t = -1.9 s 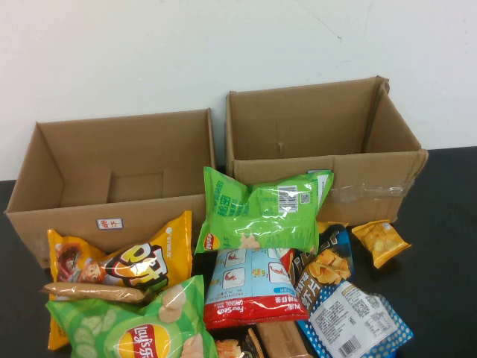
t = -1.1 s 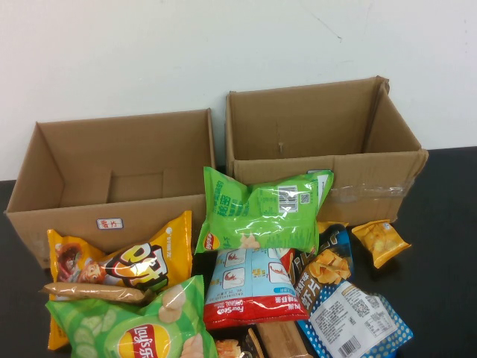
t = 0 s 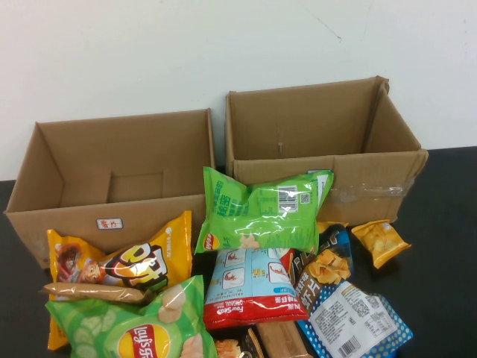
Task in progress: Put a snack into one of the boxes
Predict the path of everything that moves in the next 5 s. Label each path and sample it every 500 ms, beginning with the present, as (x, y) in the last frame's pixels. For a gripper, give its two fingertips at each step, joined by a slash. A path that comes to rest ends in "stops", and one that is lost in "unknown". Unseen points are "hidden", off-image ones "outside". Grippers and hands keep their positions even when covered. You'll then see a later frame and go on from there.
green Lay's chip bag: (136, 333) (136, 333) (136, 333) (136, 333) (136, 334) (136, 342) (149, 262) (97, 133) (76, 119) (73, 150) (80, 181)
brown wrapped snack bar: (95, 292) (95, 292) (95, 292) hidden hidden hidden (83, 327) stops
robot's left gripper: outside outside (56, 329)/(58, 331) (154, 296)/(172, 349) (185, 292)/(202, 338) (194, 312)/(195, 314) (200, 237)/(200, 238) (122, 63)/(123, 63) (61, 59)/(62, 59) (45, 117)/(67, 110) (18, 19)/(39, 21)

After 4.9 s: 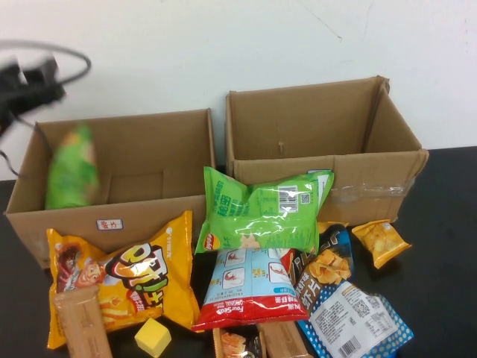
green Lay's chip bag: (72, 177) (110, 194) stops
robot's left gripper: (26, 54)/(57, 52) outside outside outside outside outside outside outside stops

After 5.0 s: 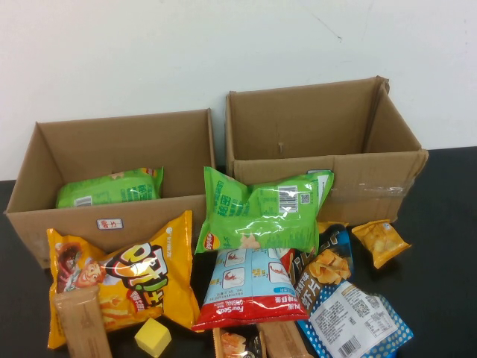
small yellow snack packet: (381, 242) (381, 242) (381, 242) (381, 242) (370, 245) (385, 209) (384, 120) hidden hidden hidden hidden
black and blue shrimp chip bag: (318, 274) (318, 274) (318, 274) (318, 274) (318, 274) (332, 289) (336, 296) stops
blue dotted bag with white label: (354, 324) (354, 324) (354, 324) (354, 324) (354, 324) (351, 341) (351, 348) stops
robot's right gripper: outside outside (394, 227)/(433, 209) (373, 239)/(410, 225) (359, 247)/(386, 236) (376, 230)/(393, 223) (411, 97)/(434, 87) (333, 107)/(364, 94) (383, 54)/(385, 53) (430, 137)/(430, 137) outside

